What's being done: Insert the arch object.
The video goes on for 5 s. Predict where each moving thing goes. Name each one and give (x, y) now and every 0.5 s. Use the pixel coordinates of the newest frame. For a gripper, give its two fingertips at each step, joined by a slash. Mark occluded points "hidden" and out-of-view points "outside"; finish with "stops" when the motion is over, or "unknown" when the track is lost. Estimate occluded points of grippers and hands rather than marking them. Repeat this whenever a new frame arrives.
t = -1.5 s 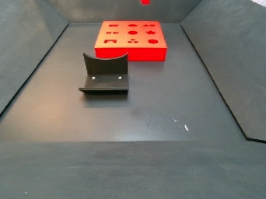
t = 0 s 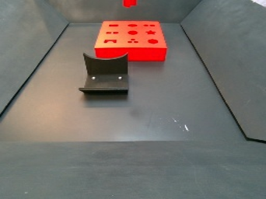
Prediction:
red arch peg: (130, 2) (128, 4) (125, 7) (120, 10) (113, 10) (107, 10) (107, 12) (107, 15) (108, 17) (109, 19) (107, 22)

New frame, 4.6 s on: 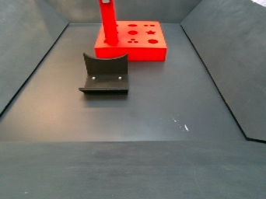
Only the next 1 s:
red arch peg: (109, 20) (106, 22) (110, 28)
robot gripper: (106, 2)/(106, 0) (104, 7)/(104, 5) (108, 19)/(108, 15)

